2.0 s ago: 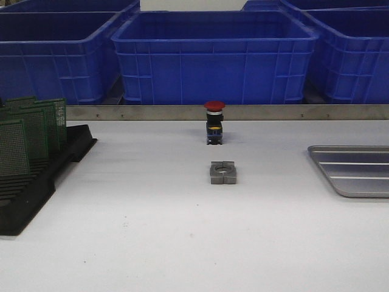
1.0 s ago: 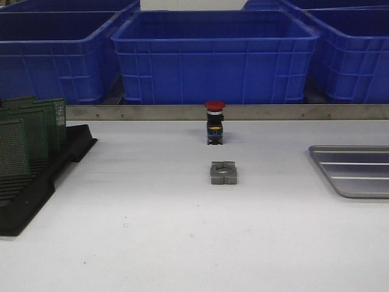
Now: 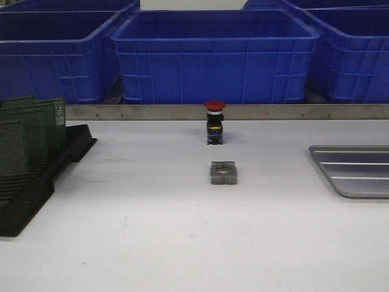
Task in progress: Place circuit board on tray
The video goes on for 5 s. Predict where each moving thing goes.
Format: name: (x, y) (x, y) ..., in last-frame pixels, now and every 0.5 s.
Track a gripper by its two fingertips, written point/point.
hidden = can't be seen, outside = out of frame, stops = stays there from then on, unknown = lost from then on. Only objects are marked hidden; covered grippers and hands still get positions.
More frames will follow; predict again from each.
green perforated circuit board: (7, 148) (7, 148) (7, 148) (5, 137) (56, 111) (145, 89) (186, 83) (191, 84) (196, 85) stops
robot's left gripper: outside (11, 114)/(0, 131) (23, 147)/(13, 162) (14, 158)/(14, 159) (49, 121)/(48, 121) (162, 87)/(162, 88) (208, 89)/(207, 90) stops
robot's right gripper: outside outside outside outside outside outside outside outside outside (366, 92)/outside (218, 112)/(235, 94)

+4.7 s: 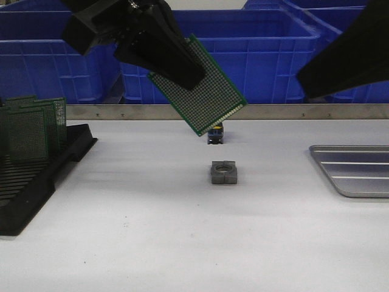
green perforated circuit board: (198, 85) (197, 85) (253, 103) (309, 122) (360, 144) (354, 172) stops
robot's left gripper: (208, 90)/(208, 90) (208, 90)/(208, 90) (210, 86)/(205, 94) (178, 66)/(171, 79) (176, 65)/(170, 77) (154, 69)/(147, 81) (33, 106)/(17, 124) outside outside outside (34, 65)/(34, 65)
robot's right gripper: (292, 93)/(313, 79) (187, 129)/(204, 114) (189, 131)/(189, 131) (265, 118)/(266, 118) (359, 177)/(360, 177) (361, 175)/outside (363, 161)/outside (363, 161)/outside (364, 161)/outside (364, 154)/outside (320, 105)/(345, 99)

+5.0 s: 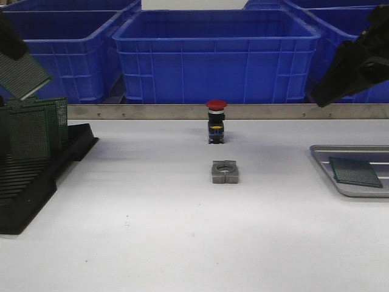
green perforated circuit board: (15, 68) (123, 66) (148, 68) (162, 69) (170, 71) (238, 81) (336, 116) (356, 156) (353, 164) stops
robot's left gripper: (34, 65)/(34, 65) (140, 58)/(140, 59) (185, 58)/(185, 58) (185, 57)/(185, 58) (186, 56)/(184, 59) (189, 37)/(183, 51) (184, 36)/(179, 51) (184, 36)/(179, 50) (153, 45)/(153, 45) outside outside
robot's right gripper: (320, 105)/(345, 99) (233, 125)/(249, 104) (187, 111)/(207, 90) (171, 98)/(181, 93) (171, 100)/(171, 100) (230, 127)/(231, 127) (361, 139)/(362, 140) (366, 151)/outside (383, 104)/(384, 104) (367, 20)/(367, 20) outside

